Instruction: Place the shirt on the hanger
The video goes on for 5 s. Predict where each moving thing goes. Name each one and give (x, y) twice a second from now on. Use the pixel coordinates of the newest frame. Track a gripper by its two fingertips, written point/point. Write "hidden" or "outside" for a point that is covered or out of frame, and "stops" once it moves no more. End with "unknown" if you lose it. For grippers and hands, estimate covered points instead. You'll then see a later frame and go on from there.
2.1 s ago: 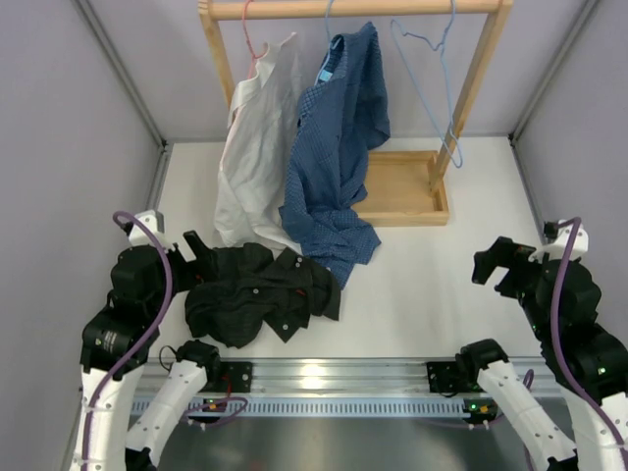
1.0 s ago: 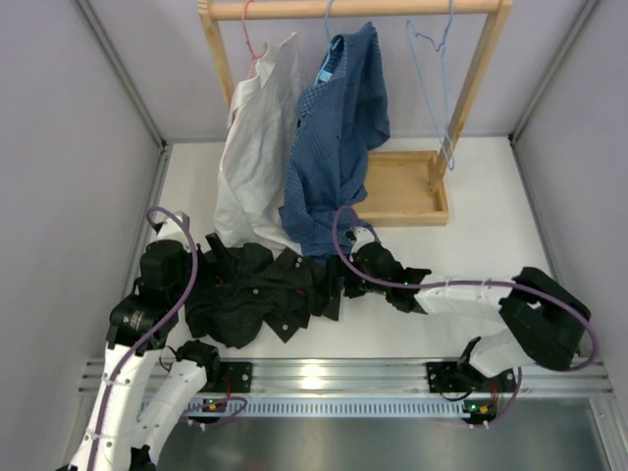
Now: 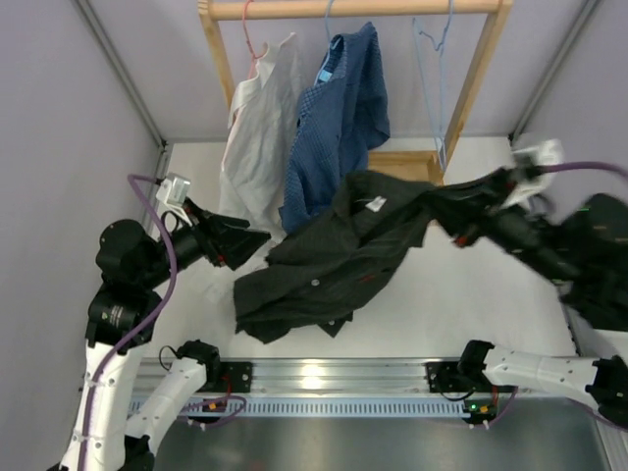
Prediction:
black pinstriped shirt: (335, 258) (420, 297) (420, 324) (415, 303) (378, 278) (336, 280) stops
robot's left gripper: (250, 221)/(269, 231) (316, 236)/(333, 246) (356, 272)/(380, 279) (386, 282)/(386, 282) (315, 129)/(315, 129) (329, 275)/(329, 275) (342, 271)/(342, 271) (330, 269)/(345, 277) (277, 284)/(309, 282) (259, 250)/(275, 246) (294, 204)/(302, 203)
robot's right gripper: (413, 191)/(414, 191) (397, 269)/(397, 269) (436, 266)/(437, 265) (435, 261)/(436, 261) (422, 151)/(423, 151) (419, 275)/(421, 275) (364, 274)/(387, 251) (354, 253)/(354, 253) (364, 238)/(364, 237) (355, 245)/(356, 245) (351, 268)/(351, 268)

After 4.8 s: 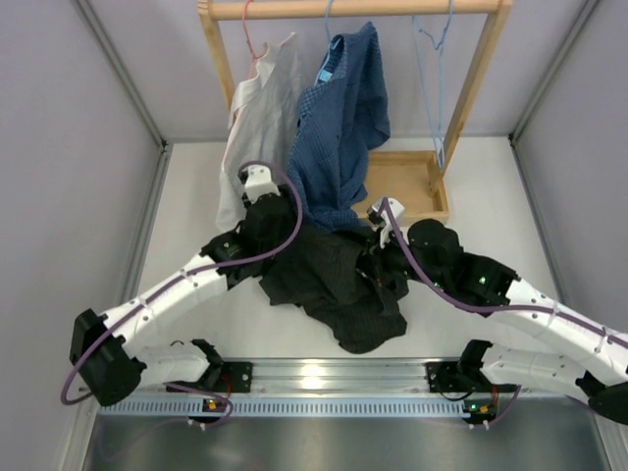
black pinstriped shirt: (336, 281) (338, 282) (335, 282) (334, 283) (335, 284) (342, 291) stops
robot's left gripper: (274, 209)/(292, 205) (280, 231)/(300, 228) (320, 262)/(336, 263) (331, 258)/(349, 257) (332, 260)/(332, 260) (322, 278)/(322, 278) (313, 274)/(313, 274) (309, 276)/(309, 276) (307, 280)/(307, 280) (306, 284)/(306, 284) (305, 286)/(305, 286)
robot's right gripper: (353, 260)/(354, 260) (347, 258)/(347, 257) (338, 235)/(339, 235) (338, 238)/(339, 238) (348, 239)/(355, 237) (357, 226)/(374, 214) (460, 122)/(491, 120) (427, 133)/(449, 129) (420, 130)/(443, 127) (412, 126)/(445, 124) (424, 122)/(430, 122)

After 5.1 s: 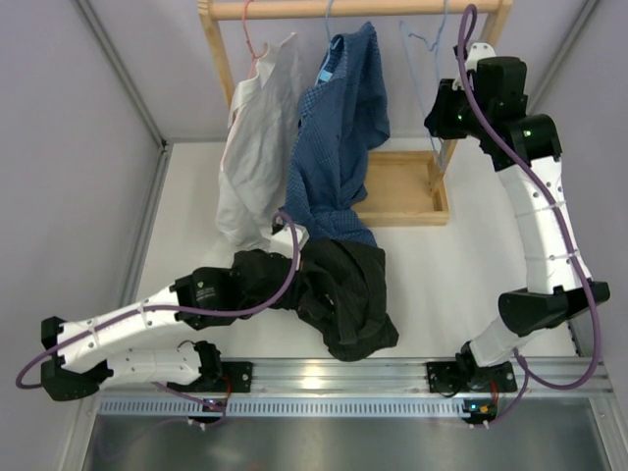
black pinstriped shirt: (341, 293) (341, 293) (341, 293) (341, 293) (341, 293) (325, 286) (320, 287) (322, 289) (326, 290) (315, 288) (295, 284)
light blue wire hanger: (429, 77) (426, 75) (431, 76) (435, 81) (436, 74) (423, 203) (400, 278) (386, 276) (374, 272) (326, 254) (321, 241)
robot's left gripper: (305, 286)/(305, 286) (304, 286)/(304, 286) (302, 286)/(302, 286) (301, 284)/(301, 284) (300, 282)/(300, 282) (287, 246)/(287, 246) (303, 245)/(303, 245) (308, 247)/(308, 247) (322, 261)/(322, 261) (310, 244)/(310, 244) (308, 218)/(308, 218)
robot's right gripper: (425, 122)/(431, 122) (426, 126)/(429, 126) (428, 123)/(428, 123) (437, 105)/(438, 104) (435, 91)/(436, 91) (429, 220)/(430, 220) (423, 297)/(423, 296) (418, 281)/(419, 280) (394, 288)/(394, 288) (344, 277)/(344, 276) (332, 248)/(332, 248)

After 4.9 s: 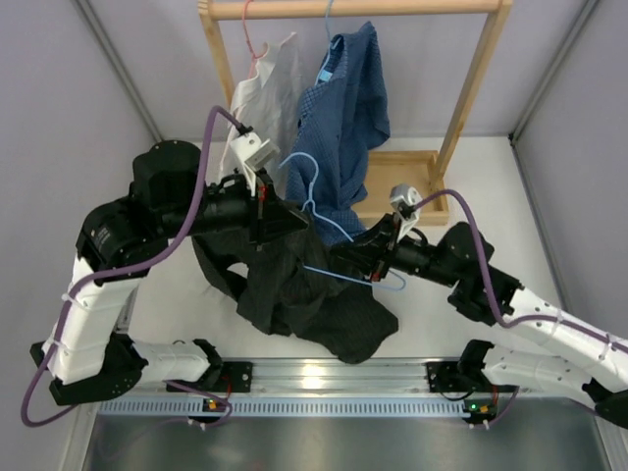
black pinstriped shirt: (294, 284) (301, 288) (311, 291) (314, 286) (320, 289) (323, 296) (321, 298) (320, 296) (317, 302) (311, 299) (309, 295)
light blue wire hanger: (320, 240) (331, 241) (343, 248) (363, 245) (382, 256) (386, 270) (384, 273) (378, 277) (371, 274) (350, 226) (344, 218)
robot's left gripper: (306, 223)/(306, 223) (314, 233)/(314, 233) (337, 248)/(337, 248) (336, 228)/(356, 258) (300, 173)/(325, 215) (375, 235)/(375, 259) (362, 238)/(360, 277) (355, 253)/(355, 258) (354, 267)/(354, 268) (341, 229)/(341, 229) (327, 216)/(328, 217)
robot's right gripper: (330, 249)/(330, 248) (338, 248)/(338, 248) (350, 255)/(350, 254) (359, 259)/(359, 258) (387, 271)/(387, 271) (388, 290)/(388, 289) (387, 292)/(387, 292) (384, 293)/(384, 293) (379, 295)/(379, 294) (412, 263)/(425, 245) (369, 265)/(383, 264)

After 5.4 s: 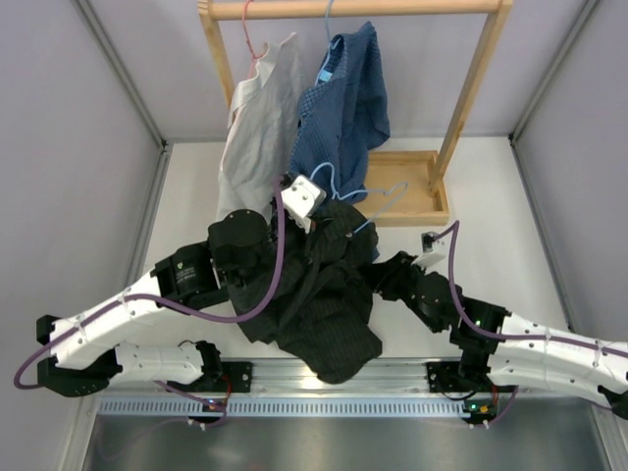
black pinstriped shirt: (308, 290) (308, 290) (309, 292) (307, 293) (305, 293) (306, 293) (308, 293) (310, 291) (310, 287) (311, 282) (322, 285)
light blue wire hanger: (339, 213) (336, 215) (329, 219) (316, 222) (320, 219) (320, 219) (317, 223) (316, 225) (320, 224) (326, 221) (348, 225)
robot's left gripper: (329, 217)/(329, 217) (331, 221)/(331, 221) (314, 224)/(314, 224) (301, 228)/(302, 229) (309, 226)/(309, 226) (311, 225)/(311, 225) (313, 226)/(313, 226) (304, 234)/(305, 234) (308, 241)/(308, 241) (318, 226)/(318, 227) (341, 214)/(342, 214)
robot's right gripper: (361, 265)/(368, 267) (370, 248)/(370, 249) (383, 229)/(383, 229) (367, 240)/(370, 240) (361, 267)/(367, 271) (354, 258)/(359, 263) (355, 254)/(355, 254) (388, 212)/(388, 212) (393, 191)/(393, 191) (380, 203)/(381, 203) (392, 267)/(402, 257)

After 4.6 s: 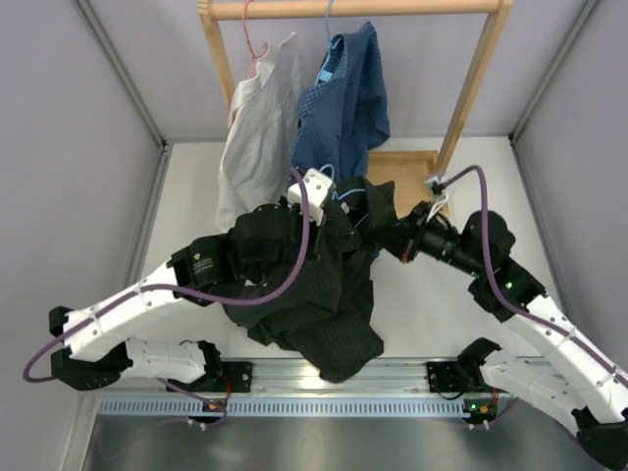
black pinstriped shirt: (313, 282) (324, 286) (353, 315) (354, 314) (380, 301) (382, 302) (380, 296) (387, 298) (383, 314) (381, 317) (376, 320)
light blue wire hanger: (330, 216) (353, 228) (383, 294) (394, 286) (448, 285) (453, 279) (455, 268) (454, 264) (444, 279) (440, 287) (431, 292)
robot's left gripper: (328, 218)/(329, 218) (345, 229)/(345, 229) (365, 289)/(365, 290) (350, 229)/(362, 269) (273, 221)/(306, 241) (276, 213)/(276, 213) (246, 217)/(250, 216) (299, 173)/(328, 210) (391, 235)/(384, 272) (385, 269)/(385, 269) (377, 275)/(377, 276)
robot's right gripper: (368, 231)/(369, 230) (404, 267)/(417, 252) (365, 262)/(369, 244) (372, 243)/(372, 242) (434, 229)/(435, 228) (447, 227)/(448, 226) (457, 226)/(458, 225) (449, 218)/(450, 217) (439, 246)/(440, 245) (431, 255)/(431, 253) (460, 295)/(471, 266)

